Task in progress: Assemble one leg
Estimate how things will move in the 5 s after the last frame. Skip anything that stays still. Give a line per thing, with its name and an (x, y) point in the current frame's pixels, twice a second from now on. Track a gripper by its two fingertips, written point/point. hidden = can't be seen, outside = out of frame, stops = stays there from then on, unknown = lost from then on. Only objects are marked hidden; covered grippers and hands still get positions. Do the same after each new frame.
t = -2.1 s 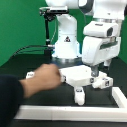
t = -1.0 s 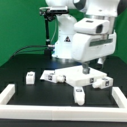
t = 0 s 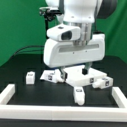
white table leg: (79, 95) (79, 95) (79, 95) (67, 95) (54, 94) (44, 94) stops
gripper: (66, 77)/(83, 74) (69, 91)/(87, 87) (74, 97)/(88, 94) (76, 96)/(83, 94) (41, 93)/(48, 91) (40, 96)/(48, 94) (43, 89)/(60, 84) (64, 78)/(80, 75) (73, 75)/(90, 73) (83, 72)/(103, 72) (83, 73)/(102, 73)

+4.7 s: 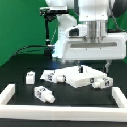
white table leg: (103, 83) (103, 83) (103, 83) (103, 83) (103, 83) (103, 83) (103, 83) (103, 82) (104, 81) (87, 64) (66, 65)
gripper: (83, 73)/(103, 72) (88, 73)/(106, 74) (94, 73)/(112, 76) (98, 75)/(114, 79) (98, 77)/(114, 81) (98, 78)/(113, 83) (98, 80)/(112, 85) (101, 82)/(113, 86) (103, 82)/(109, 84) (76, 59)/(83, 59) (71, 67)/(78, 68)

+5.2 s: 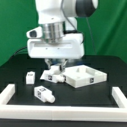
white table leg: (56, 69) (48, 73) (41, 77) (36, 81) (36, 84) (37, 84) stops
gripper: (57, 69)/(64, 69) (42, 74)/(49, 74) (33, 77)/(41, 78) (30, 83)/(37, 84) (32, 84)/(39, 85) (39, 74)/(55, 74) (47, 69)/(65, 69) (57, 72)/(74, 70) (59, 71)/(75, 70) (64, 76)/(77, 74) (64, 76)/(77, 74)

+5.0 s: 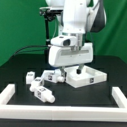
white square tabletop: (81, 76) (81, 76) (81, 76) (81, 76) (84, 72) (88, 67) (88, 64) (88, 70) (85, 73) (84, 85) (90, 96)
gripper: (64, 76)/(77, 74) (68, 81)/(80, 78) (64, 82)/(76, 79) (63, 83)/(75, 80) (69, 81)/(70, 81) (72, 77)/(73, 77) (67, 69)/(68, 69) (67, 71)/(68, 71) (58, 77)/(60, 77) (56, 87)/(58, 87) (63, 99)/(64, 99)

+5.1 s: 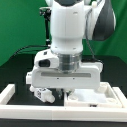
white square tabletop: (92, 98) (93, 99) stops
gripper: (64, 99)/(65, 99) (64, 100)/(65, 100) (66, 102)/(68, 102) (56, 95)/(70, 95) (47, 82)/(67, 81) (41, 77)/(61, 76) (32, 70)/(51, 70) (24, 70)/(42, 70) (20, 70)/(37, 70) (22, 74)/(38, 74) (22, 76)/(38, 76)

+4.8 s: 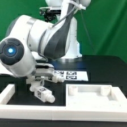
white table leg: (31, 78) (31, 78) (31, 73) (35, 64) (47, 59) (54, 55) (66, 53) (82, 54) (95, 64) (111, 76) (117, 89)
gripper: (22, 74)/(38, 75) (22, 76)/(37, 76) (26, 75)/(33, 75) (31, 57)/(39, 57) (37, 58)/(45, 58) (51, 47)/(60, 48) (65, 48)/(74, 48) (84, 47)/(94, 47) (89, 58)/(99, 58) (108, 70)/(118, 70) (112, 82)/(123, 82)

